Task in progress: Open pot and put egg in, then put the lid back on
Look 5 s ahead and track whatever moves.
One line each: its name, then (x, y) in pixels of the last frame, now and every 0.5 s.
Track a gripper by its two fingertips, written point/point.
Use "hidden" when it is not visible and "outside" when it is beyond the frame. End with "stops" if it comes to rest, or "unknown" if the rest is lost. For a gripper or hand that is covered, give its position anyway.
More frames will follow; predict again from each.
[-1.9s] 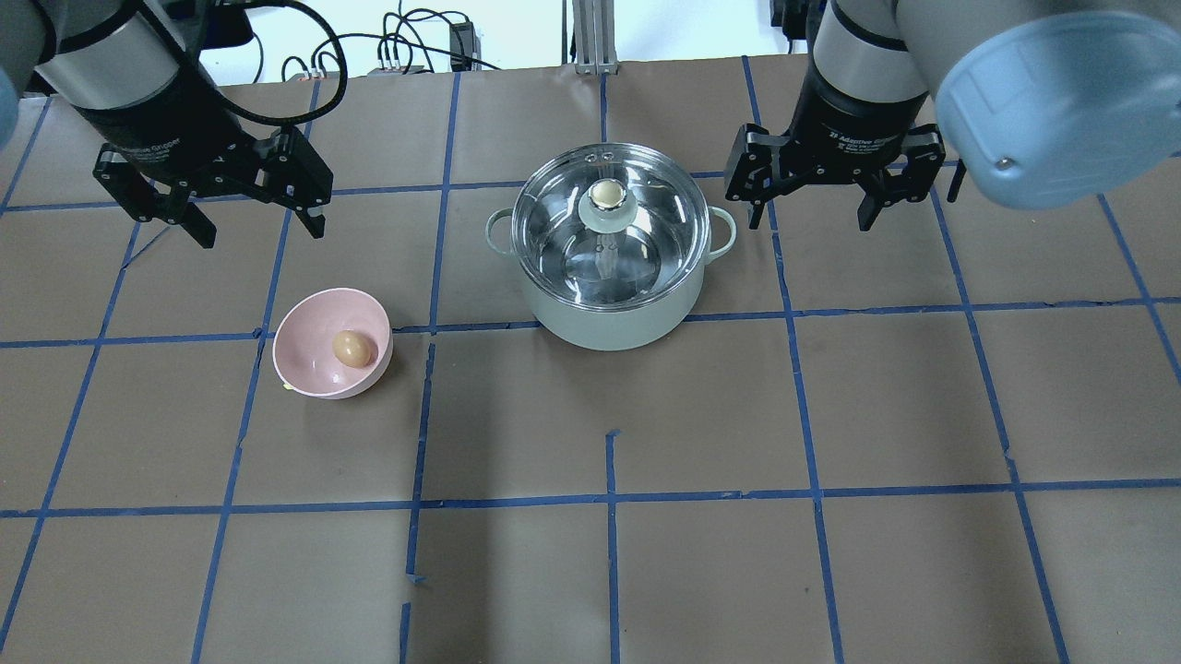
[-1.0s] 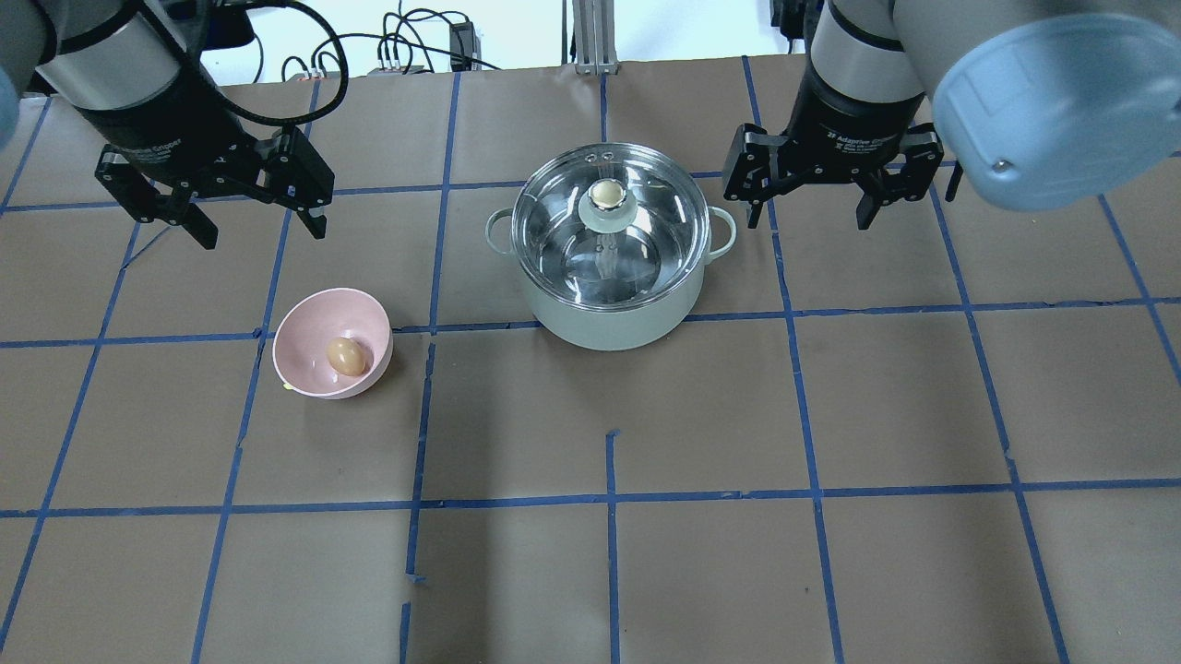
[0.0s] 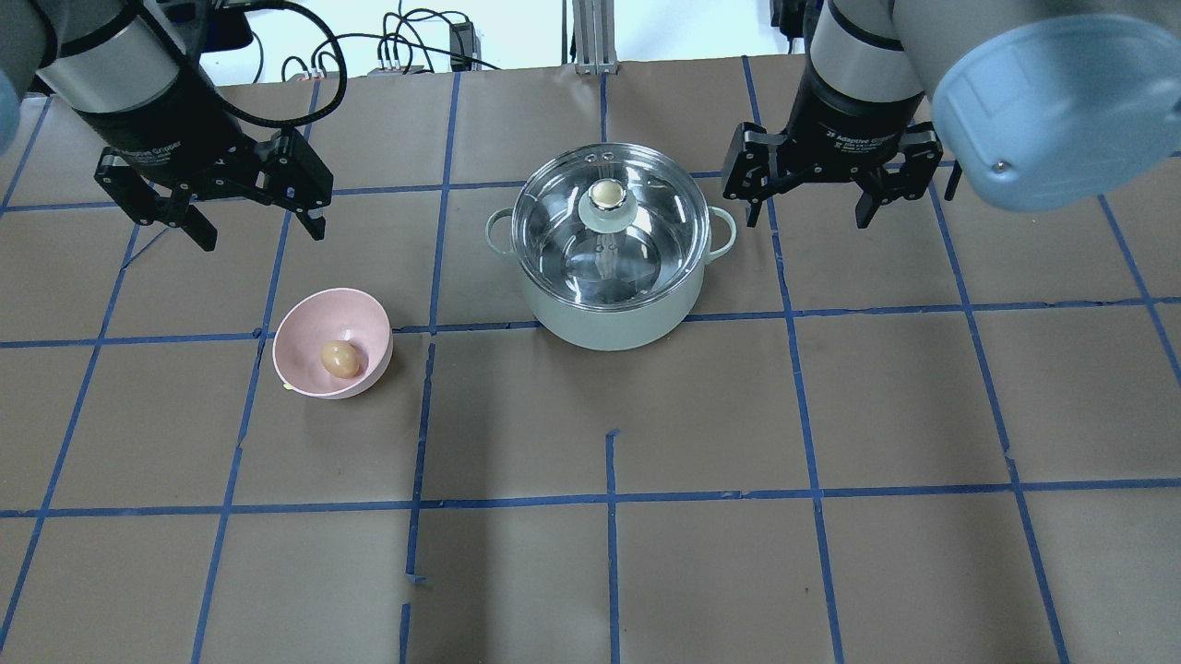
glass pot lid: (611, 225) (611, 225) (611, 225) (611, 225) (611, 225) (611, 225) (611, 226) (612, 223) (669, 224) (786, 236) (822, 248)
robot's left gripper: (221, 245)/(319, 232) (248, 244)/(335, 222) (280, 277)/(352, 239) (292, 319)/(350, 272) (299, 353)/(349, 304) (308, 364)/(355, 314) (308, 363)/(357, 315) (307, 360)/(363, 320) (313, 360)/(370, 327) stops
robot's right gripper: (752, 217)/(852, 219) (740, 211)/(838, 212) (666, 181)/(754, 180) (588, 169)/(665, 173) (571, 174)/(644, 180) (574, 195)/(642, 197) (582, 203)/(634, 205) (594, 196)/(634, 196) (679, 169)/(730, 170) (791, 199)/(845, 204) (804, 221)/(858, 222)

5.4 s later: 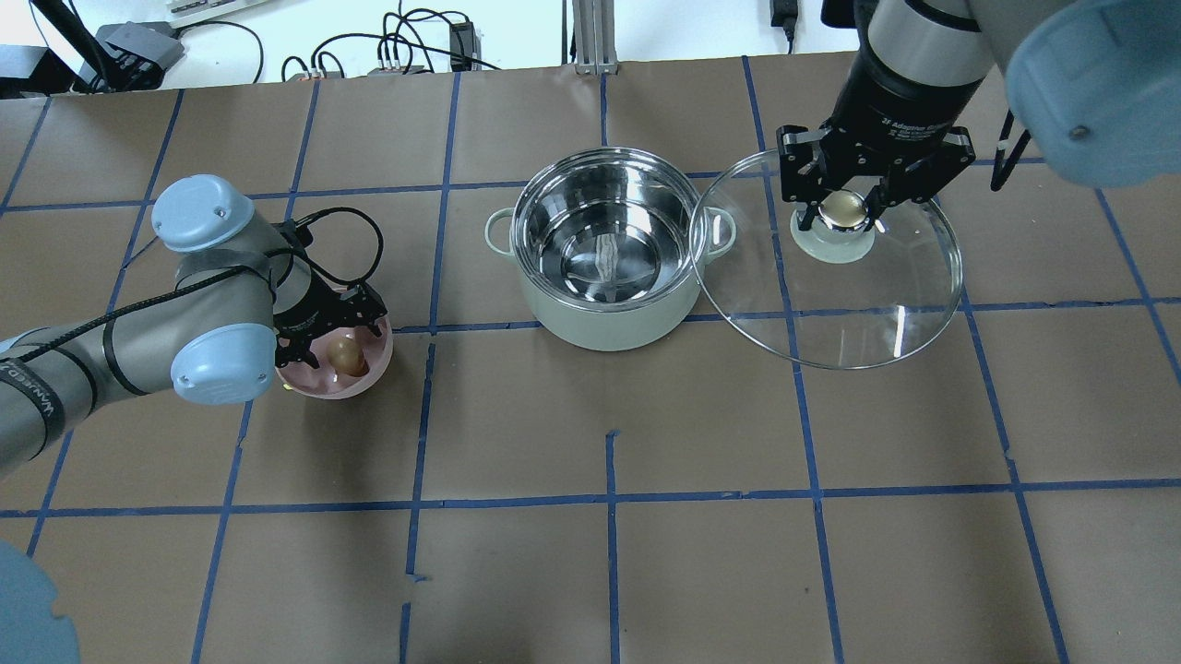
brown egg: (345, 352) (345, 352) (348, 351) (351, 347) (351, 318) (352, 289) (419, 242) (490, 220) (554, 215) (562, 224) (568, 236)
robot's left gripper: (322, 361)/(377, 330) (326, 361)/(377, 333) (337, 358)/(370, 340) (339, 356)/(368, 340) (334, 346)/(363, 330) (328, 312)/(359, 296) (387, 248)/(419, 228) (482, 219)/(513, 198) (535, 215)/(565, 195) (546, 222)/(576, 205) (546, 234)/(575, 218)

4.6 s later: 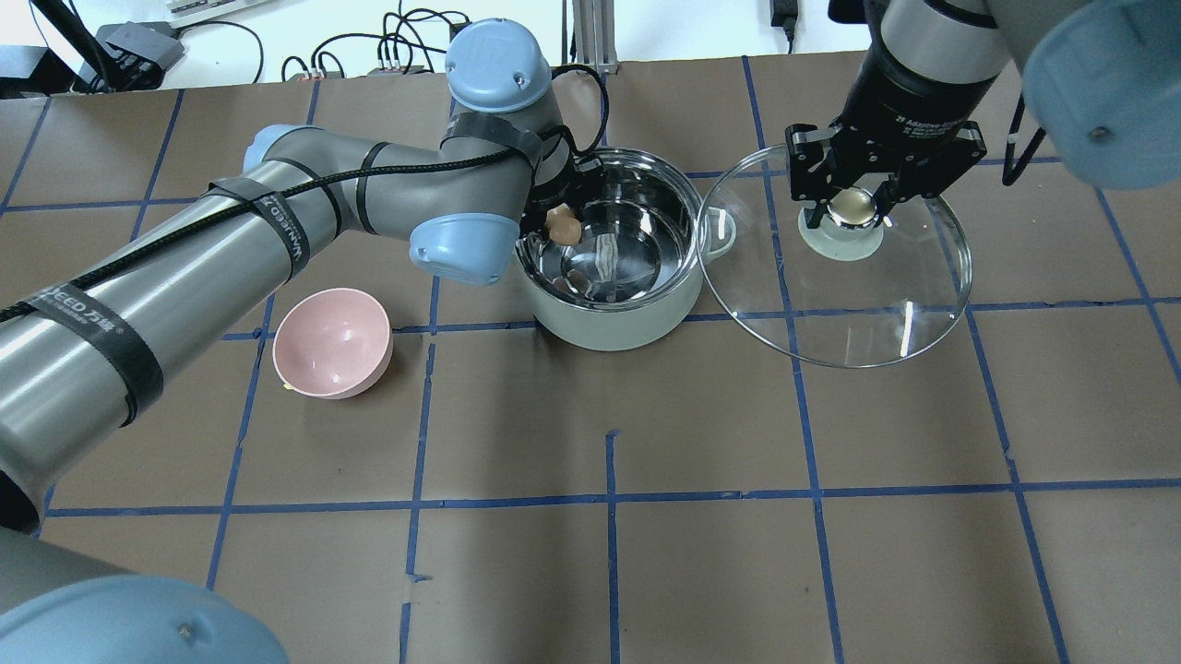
brown egg: (563, 227) (568, 237) (564, 234) (558, 245) stops
glass pot lid: (836, 255) (836, 253) (839, 253) (840, 253) (841, 242) (778, 218) (664, 206) (612, 214) (610, 222) stops
robot's left gripper: (544, 225)/(574, 208) (548, 238)/(578, 222) (544, 238)/(574, 222) (526, 211)/(580, 183) (464, 195)/(532, 164) (320, 217)/(406, 193) (215, 250)/(319, 235) (211, 247)/(316, 237) (213, 235)/(317, 225) stops
robot's right gripper: (813, 222)/(867, 222) (813, 220)/(867, 220) (816, 220)/(870, 220) (816, 221)/(871, 221) (822, 214)/(877, 212) (724, 177)/(773, 176) (612, 167)/(654, 168) (593, 186)/(633, 187) (590, 203)/(630, 204) stops

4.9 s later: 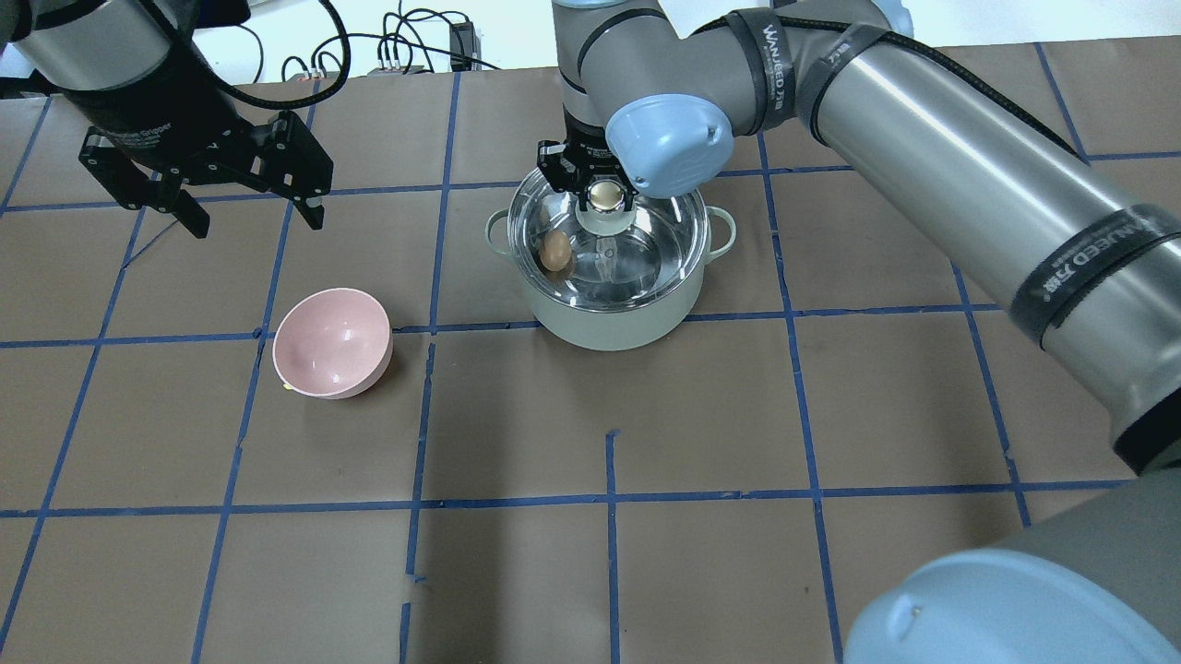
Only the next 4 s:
robot's right gripper: (589, 206)/(628, 206) (588, 205)/(628, 206) (587, 202)/(627, 202) (588, 204)/(628, 204) (590, 208)/(629, 208) (582, 200)/(636, 200) (579, 157)/(659, 161) (698, 182)/(795, 189) (780, 213)/(884, 215)

